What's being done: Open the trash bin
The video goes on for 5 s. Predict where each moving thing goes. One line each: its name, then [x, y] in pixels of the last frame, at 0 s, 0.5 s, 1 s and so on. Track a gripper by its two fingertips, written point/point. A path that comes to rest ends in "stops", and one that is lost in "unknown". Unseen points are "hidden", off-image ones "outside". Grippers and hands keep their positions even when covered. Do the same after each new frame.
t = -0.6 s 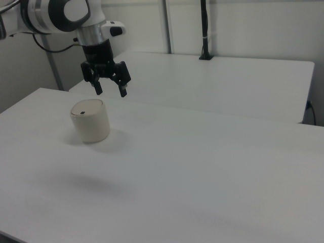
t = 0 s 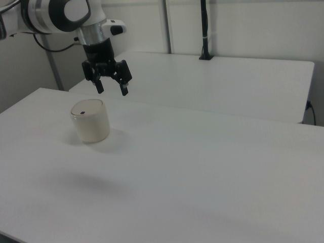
cream trash bin lid: [87, 107] [87, 107] [87, 107] [87, 107] [87, 107] [87, 107] [87, 107] [87, 107] [87, 98] [87, 90] [87, 90]
gripper: [126, 94]/[104, 92] [124, 96]/[107, 94] [116, 97]/[115, 97] [115, 98]/[115, 97] [119, 90]/[119, 90] [102, 93]/[102, 93] [85, 102]/[85, 102] [86, 109]/[85, 109] [86, 111]/[85, 111] [98, 96]/[98, 96] [110, 99]/[109, 99]

